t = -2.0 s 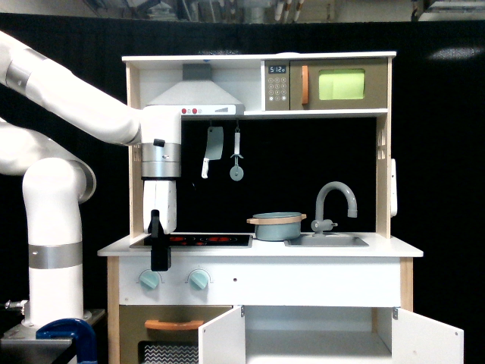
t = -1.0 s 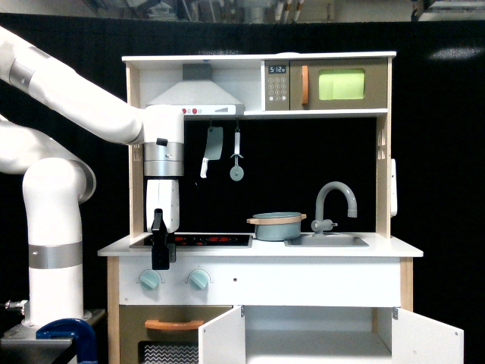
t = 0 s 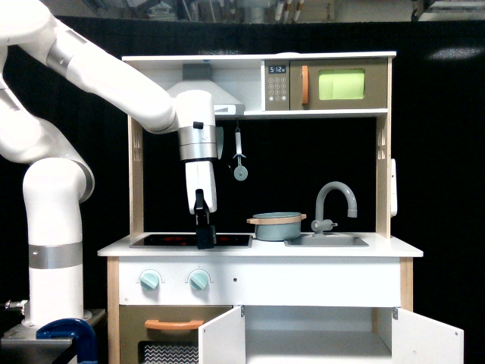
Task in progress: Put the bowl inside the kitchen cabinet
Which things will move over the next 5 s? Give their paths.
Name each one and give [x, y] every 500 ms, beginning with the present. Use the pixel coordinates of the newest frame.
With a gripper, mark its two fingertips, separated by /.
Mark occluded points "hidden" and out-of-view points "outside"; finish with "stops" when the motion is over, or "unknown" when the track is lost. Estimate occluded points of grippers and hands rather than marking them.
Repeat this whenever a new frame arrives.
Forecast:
gripper: [208, 240]/[204, 244] [232, 218]/[237, 226] [247, 202]/[254, 212] [254, 197]/[262, 209] [261, 198]/[266, 216] [263, 202]/[268, 224] [267, 203]/[271, 226] [274, 203]/[271, 227] [273, 206]/[275, 230] [272, 208]/[277, 231] [277, 220]/[278, 226]

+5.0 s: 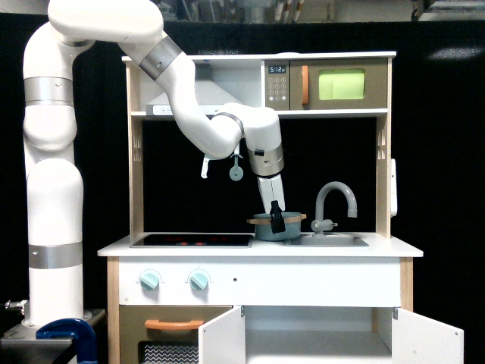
teal pot with tan handles: [277, 226] [274, 222] [271, 217] [268, 213] [260, 230] [252, 259] [259, 307] [277, 326] [296, 344] [295, 347] [300, 338]
gripper: [277, 220]/[278, 226] [277, 225]/[277, 225] [275, 224]/[275, 224] [270, 219]/[270, 219] [261, 237]/[261, 237] [255, 271]/[255, 271] [262, 316]/[262, 316] [280, 353]/[280, 353] [296, 360]/[296, 360] [301, 360]/[301, 360] [305, 352]/[305, 352]

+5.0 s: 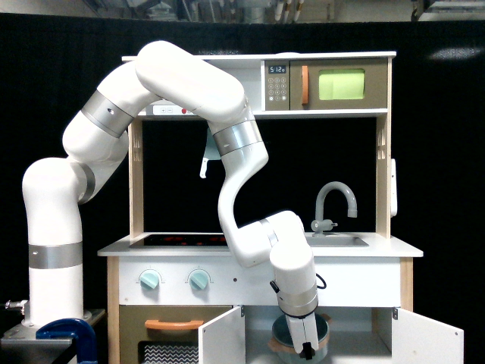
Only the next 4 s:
teal pot with tan handles: [300, 338] [299, 337] [295, 340] [296, 344] [298, 347] stops
gripper: [305, 352]/[305, 352] [304, 351]/[304, 351] [300, 353]/[300, 353] [297, 338]/outside [293, 332]/outside [291, 334]/outside [291, 336]/outside [292, 328]/outside [293, 304]/[301, 340]

